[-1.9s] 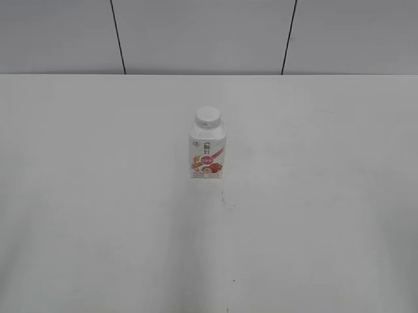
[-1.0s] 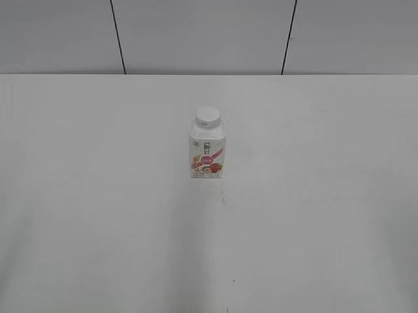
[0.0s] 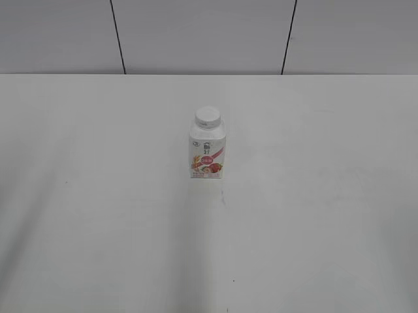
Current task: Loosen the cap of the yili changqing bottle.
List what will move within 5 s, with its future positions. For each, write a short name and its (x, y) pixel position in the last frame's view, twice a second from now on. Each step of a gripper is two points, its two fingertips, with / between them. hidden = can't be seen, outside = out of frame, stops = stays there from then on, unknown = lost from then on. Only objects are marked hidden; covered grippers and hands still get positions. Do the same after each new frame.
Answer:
robot's left gripper: outside outside (3, 73)/(34, 79) (64, 90)/(87, 98) (99, 105)/(116, 118) (127, 124)/(142, 141) (162, 135)/(169, 154) (194, 145)/(197, 165) (216, 153)/(218, 173) (221, 154)/(223, 169) (223, 151)/(225, 165)

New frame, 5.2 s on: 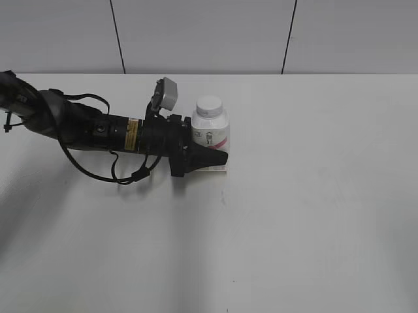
white yogurt bottle: (210, 136) (234, 152) (230, 152) stops
white bottle cap: (209, 106) (235, 122) (230, 122) stops
robot's left gripper: (226, 144)/(228, 159) (247, 159)/(251, 175) (241, 159)/(245, 174) stops
robot's right gripper: outside outside outside outside outside outside outside outside (417, 159)/outside (344, 139)/(378, 141) (301, 120)/(335, 123)

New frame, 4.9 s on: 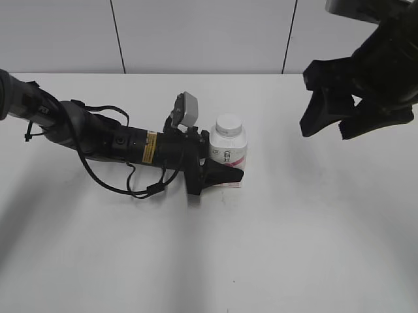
robot's right gripper: (303, 128)/(336, 131) (269, 115)/(303, 122) (219, 114)/(251, 121) (213, 124)/(243, 129) (213, 119)/(242, 124) (214, 128)/(242, 132) (217, 131)/(242, 134) (218, 134)/(241, 131) (225, 141)/(235, 126) (232, 142)/(229, 124) (231, 141)/(228, 123)

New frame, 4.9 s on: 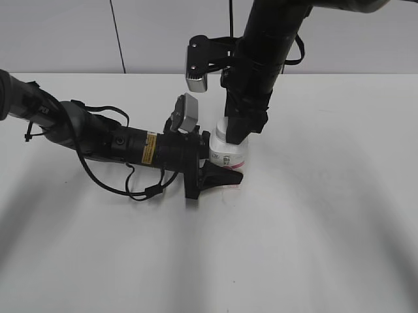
robot's right gripper: (232, 142)/(228, 123) (231, 141)/(227, 123) (224, 145)/(222, 121) (223, 132)/(224, 107) (210, 112)/(237, 102) (216, 107)/(250, 108) (214, 118)/(247, 119) (212, 131)/(244, 132) (216, 132)/(241, 133) (219, 136)/(236, 126) (225, 139)/(229, 122)

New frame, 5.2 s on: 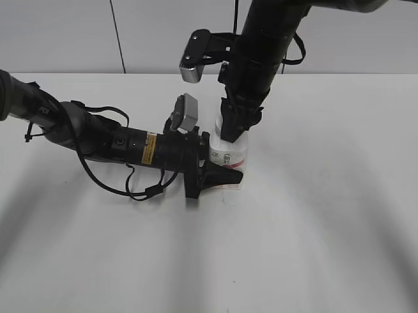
robot's right gripper: (227, 139)/(227, 121) (227, 139)/(227, 121) (223, 142)/(222, 120) (221, 137)/(223, 112) (215, 114)/(229, 93) (206, 104)/(237, 98) (210, 100)/(245, 100) (210, 99)/(245, 101) (208, 106)/(243, 108) (209, 114)/(245, 115) (209, 117)/(244, 118)

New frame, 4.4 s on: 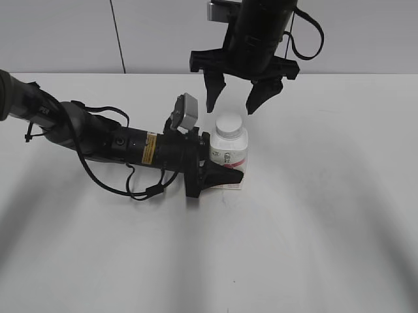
robot's right gripper: (209, 109)/(244, 111) (209, 116)/(244, 118) (207, 120)/(242, 122) (207, 125)/(241, 127) (212, 127)/(238, 128) (213, 128)/(238, 128) (217, 134)/(234, 125) (222, 137)/(229, 122) (226, 135)/(229, 119) (226, 135)/(230, 119) (229, 135)/(231, 118)

